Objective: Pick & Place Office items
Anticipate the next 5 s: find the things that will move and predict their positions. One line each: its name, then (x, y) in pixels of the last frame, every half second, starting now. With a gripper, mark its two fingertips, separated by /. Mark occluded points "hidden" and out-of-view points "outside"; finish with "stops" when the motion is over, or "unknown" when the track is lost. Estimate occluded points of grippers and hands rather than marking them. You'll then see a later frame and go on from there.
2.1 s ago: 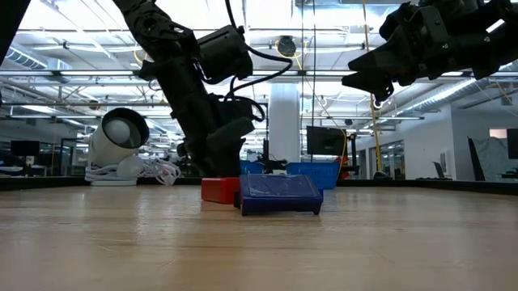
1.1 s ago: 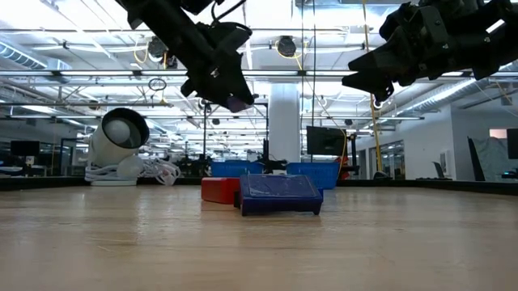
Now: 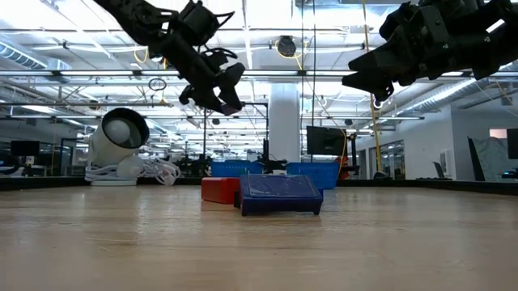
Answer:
small purple object: (229, 108) (229, 138) (229, 158) (229, 159) hidden hidden hidden hidden hidden hidden hidden
red charger block: (224, 190) (224, 190) (224, 190) (224, 190) (224, 190) (224, 190) (224, 190) (226, 190) (229, 189) (232, 189) (236, 189)
robot's left gripper: (229, 112)/(241, 108) (227, 149)/(240, 145) (225, 160)/(239, 157) (224, 161)/(243, 156) (237, 141)/(252, 134) (261, 113)/(269, 91) (253, 100)/(237, 88) (238, 167)/(219, 172) (247, 179)/(230, 194) (251, 179)/(241, 187) (250, 180)/(243, 186)

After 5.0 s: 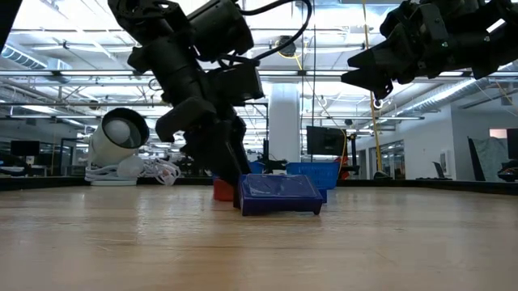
red charger block: (236, 189) (240, 190) (244, 190) (256, 113) (247, 58) (239, 97) (228, 137) (229, 150) (232, 154) (232, 156) (231, 161)
robot's left gripper: (250, 180)/(243, 186) (249, 206)/(244, 213) (256, 200)/(255, 204) (266, 112)/(271, 105) (251, 65)/(258, 56) (239, 101)/(251, 97) (224, 146)/(237, 143) (228, 144)/(241, 140) (231, 158)/(244, 155) (232, 155)/(249, 150) (236, 140)/(254, 133)

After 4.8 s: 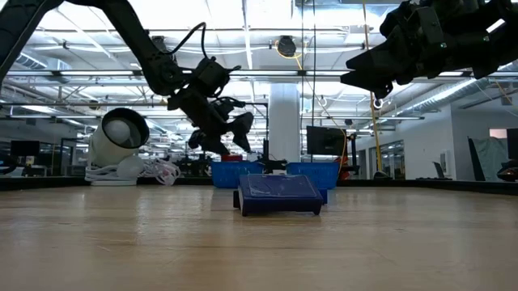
robot's left gripper: (231, 154)/(250, 149) (226, 110)/(240, 98) (170, 93)/(181, 79) (161, 65)/(158, 41) (136, 65)/(128, 38) (132, 52)/(120, 27) (131, 64)/(118, 42) (132, 76)/(121, 56) stops
robot's right gripper: (346, 72)/(340, 85) (346, 72)/(340, 85) (345, 72)/(340, 85) (346, 71)/(340, 85) (347, 60)/(340, 76) (356, 51)/(344, 72) (364, 5)/(340, 36) (343, 49)/(322, 72) (320, 164)/(310, 166) (305, 216)/(293, 205) (305, 223)/(295, 215)

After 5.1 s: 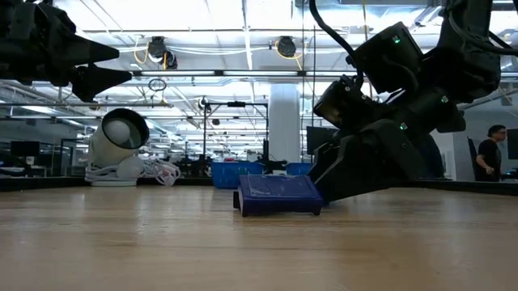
blue charger block: (312, 197) (312, 175) (312, 153) (315, 126) (318, 99) (317, 87) (310, 96) (307, 102) (307, 110) (310, 119) (311, 122)
robot's right gripper: (305, 224)/(295, 216) (305, 220)/(296, 214) (302, 170)/(292, 172) (305, 98)/(294, 113) (320, 85)/(307, 101) (313, 90)/(304, 104) (303, 99)/(300, 111) (299, 106)/(299, 116) (297, 114)/(301, 122) (301, 125)/(308, 131) (304, 129)/(314, 134)

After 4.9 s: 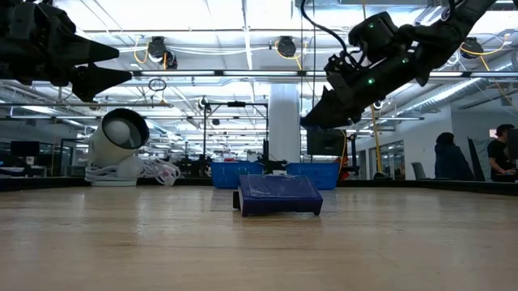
blue charger block: (311, 122) (314, 124) (316, 127) (313, 141) (311, 152) (311, 154) hidden hidden hidden hidden hidden
robot's right gripper: (303, 128)/(312, 133) (306, 129)/(317, 134) (310, 129)/(322, 134) (302, 144)/(316, 147) (302, 159)/(316, 161) (301, 160)/(316, 161) (301, 161)/(318, 162) (288, 153)/(304, 155) (270, 144)/(284, 149) (261, 135)/(270, 142) (273, 115)/(270, 132)

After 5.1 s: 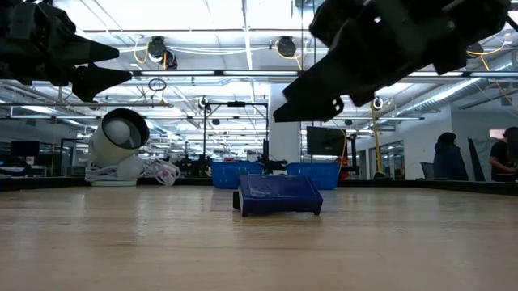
dark blue flat case: (281, 195) (281, 195) (281, 195) (280, 195) (279, 195) (278, 196) (278, 196) (278, 196) (278, 187) (277, 137) (287, 81)
robot's right gripper: (280, 109)/(272, 128) (300, 172)/(279, 164) (294, 235)/(272, 207) (286, 228)/(272, 209) (284, 225)/(274, 211) (284, 225)/(274, 211) (284, 225)/(274, 212) (283, 224)/(273, 211) (281, 221)/(272, 208) (279, 158)/(270, 154) (295, 87)/(286, 93)

